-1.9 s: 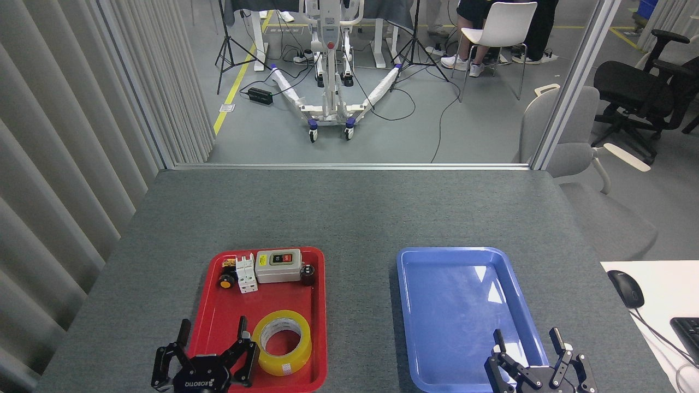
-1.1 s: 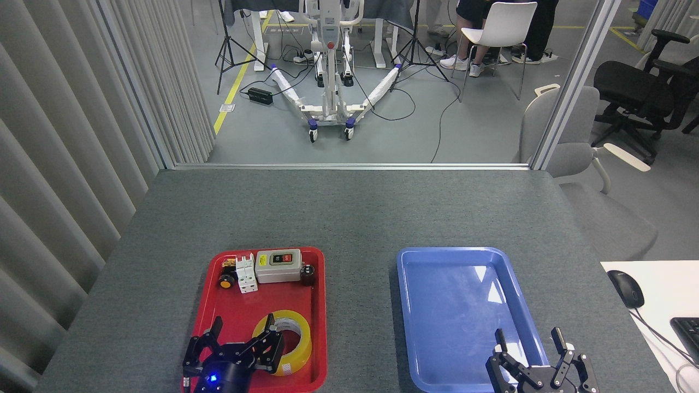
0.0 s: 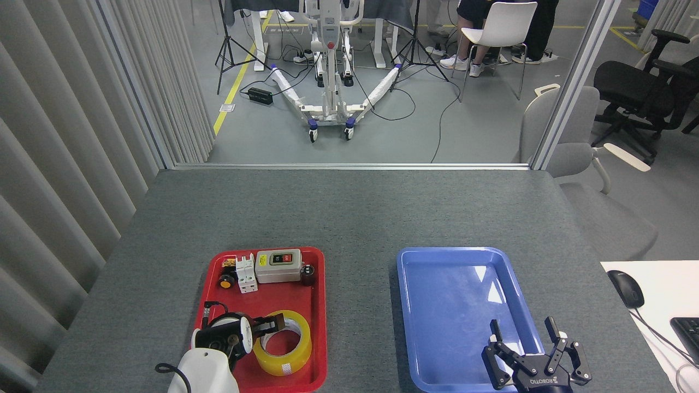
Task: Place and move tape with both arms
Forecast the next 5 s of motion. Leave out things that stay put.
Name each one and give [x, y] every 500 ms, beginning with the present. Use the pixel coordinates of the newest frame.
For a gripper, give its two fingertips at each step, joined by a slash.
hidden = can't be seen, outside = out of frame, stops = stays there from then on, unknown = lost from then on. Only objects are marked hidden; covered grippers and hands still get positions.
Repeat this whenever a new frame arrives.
yellow tape roll: [282, 342] [282, 342] [282, 342] [282, 342] [278, 339] [302, 314] [348, 332] [374, 361] [374, 371] [364, 374] [357, 373]
robot's left gripper: [224, 333]/[267, 320] [226, 335]/[269, 324] [230, 352]/[274, 341] [242, 356]/[266, 350] [252, 342]/[252, 342] [275, 327]/[275, 327] [352, 318]/[352, 318] [393, 376]/[393, 376] [388, 379]/[388, 379] [380, 381]/[380, 381] [373, 380]/[373, 380]
robot's right gripper: [546, 318]/[495, 321] [541, 317]/[490, 321] [539, 317]/[488, 322] [539, 317]/[488, 322] [529, 313]/[478, 319] [513, 305]/[464, 312] [504, 299]/[455, 310] [498, 246]/[456, 265] [472, 271]/[456, 318] [420, 317]/[413, 367] [383, 332]/[379, 360]

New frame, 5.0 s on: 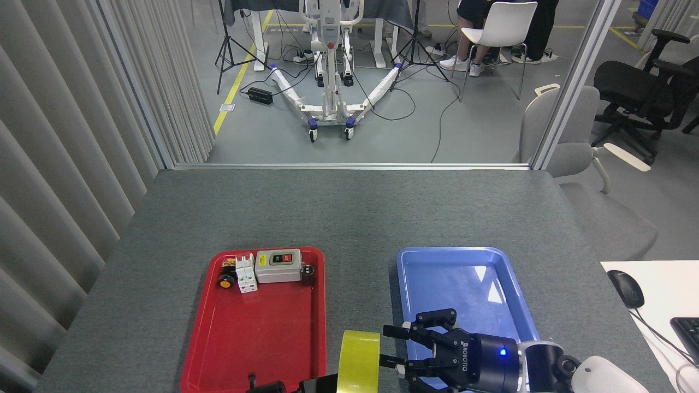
yellow tape roll: [357, 373] [357, 374] [356, 376] [356, 377] [353, 375] [352, 376] [357, 363] [410, 311] [456, 268] [464, 283] [471, 300]
robot's left gripper: [372, 380]/[372, 380] [371, 379]/[371, 379] [371, 382]/[371, 382] [370, 382]/[370, 382] [370, 382]/[370, 382] [362, 389]/[360, 378] [353, 380]/[351, 371] [317, 349]/[336, 348] [242, 299]/[293, 305] [247, 301]/[300, 304] [270, 295]/[320, 306]
robot's right gripper: [383, 332]/[379, 359] [384, 332]/[380, 350] [385, 333]/[381, 358] [376, 324]/[369, 365] [351, 329]/[348, 347] [343, 341]/[342, 347] [345, 339]/[344, 346] [413, 271]/[410, 277] [484, 243]/[478, 243] [486, 280]/[478, 280] [492, 300]/[481, 300]

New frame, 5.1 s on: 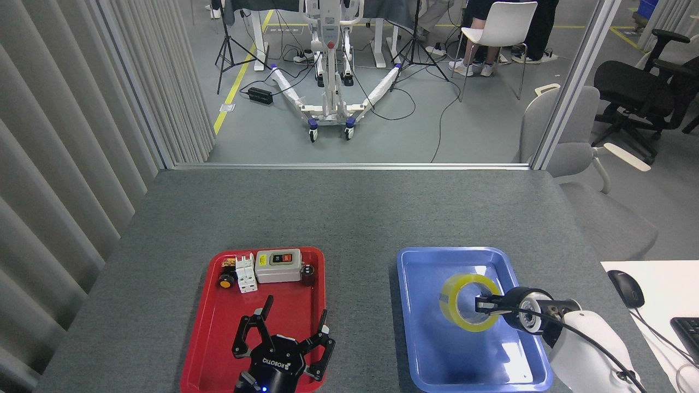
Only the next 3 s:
yellow tape roll: [472, 301] [468, 298] [462, 298] [459, 295] stops
robot's left gripper: [271, 294]/[321, 306] [257, 294]/[306, 307] [255, 295]/[304, 309] [253, 295]/[303, 308] [255, 293]/[304, 305] [253, 294]/[302, 304] [244, 288]/[293, 297]
robot's right gripper: [494, 300]/[482, 300] [495, 296]/[480, 296] [492, 295]/[477, 294] [499, 255]/[472, 257] [544, 267]/[498, 270] [557, 291]/[507, 295] [560, 301]/[510, 304]

